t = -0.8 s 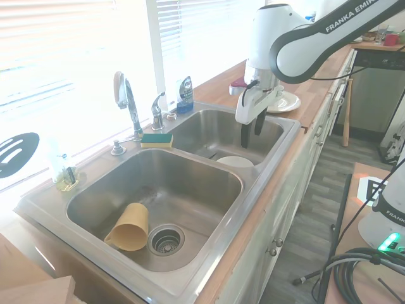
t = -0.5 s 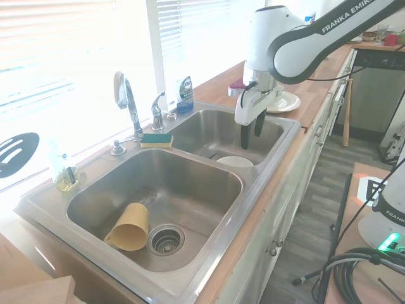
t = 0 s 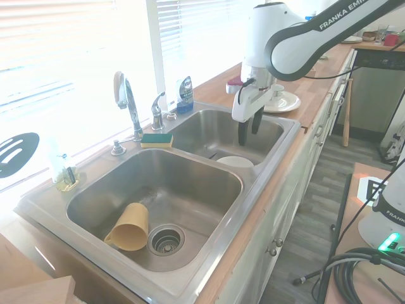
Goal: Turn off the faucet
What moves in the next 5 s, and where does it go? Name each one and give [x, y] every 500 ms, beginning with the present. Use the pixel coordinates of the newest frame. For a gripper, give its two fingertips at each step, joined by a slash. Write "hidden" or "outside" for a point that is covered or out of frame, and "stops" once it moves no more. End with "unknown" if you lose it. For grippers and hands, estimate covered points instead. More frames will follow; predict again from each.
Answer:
robot gripper: [242, 146]/[254, 134] [244, 142]/[251, 136] [245, 139]/[248, 137] [235, 132]/[238, 131] [214, 119]/[217, 119] [183, 105]/[185, 105] [163, 90]/[165, 90] [161, 92]/[163, 91] [163, 97]/[165, 97] [166, 102]/[168, 101] [170, 104]/[173, 103]

